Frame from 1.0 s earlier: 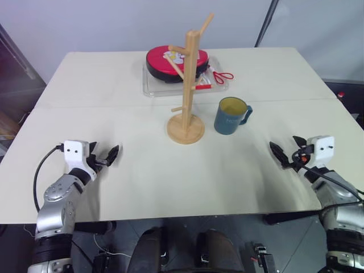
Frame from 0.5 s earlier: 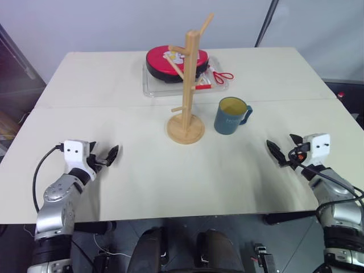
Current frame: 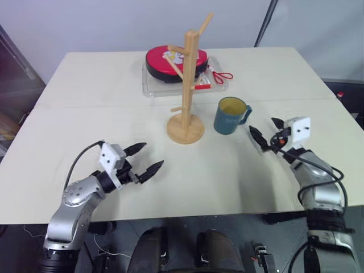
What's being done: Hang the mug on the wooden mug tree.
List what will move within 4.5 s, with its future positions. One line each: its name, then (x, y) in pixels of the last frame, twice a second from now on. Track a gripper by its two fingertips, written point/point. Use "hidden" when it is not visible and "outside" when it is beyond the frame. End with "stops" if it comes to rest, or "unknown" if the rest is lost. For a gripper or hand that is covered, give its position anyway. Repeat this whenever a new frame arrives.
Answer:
teal mug with yellow interior: (231, 115) (231, 115) (231, 115) (229, 115) (223, 119) (215, 125) (206, 107) (198, 105) (203, 106) (206, 105)
left gripper: (147, 143)/(164, 160) (160, 141)/(176, 161) (160, 140)/(177, 160) (161, 138)/(177, 158) (156, 133)/(173, 154) (150, 128)/(167, 148) (136, 111)/(154, 132) (136, 110)/(155, 131) (136, 109)/(155, 130) (132, 108)/(152, 125)
right gripper: (249, 126)/(271, 118) (247, 117)/(268, 109) (242, 117)/(262, 108) (239, 117)/(251, 111) (235, 112)/(239, 109) (226, 107)/(230, 103) (218, 87)/(221, 84) (208, 85)/(212, 82) (213, 87)/(222, 70) (227, 93)/(241, 71)

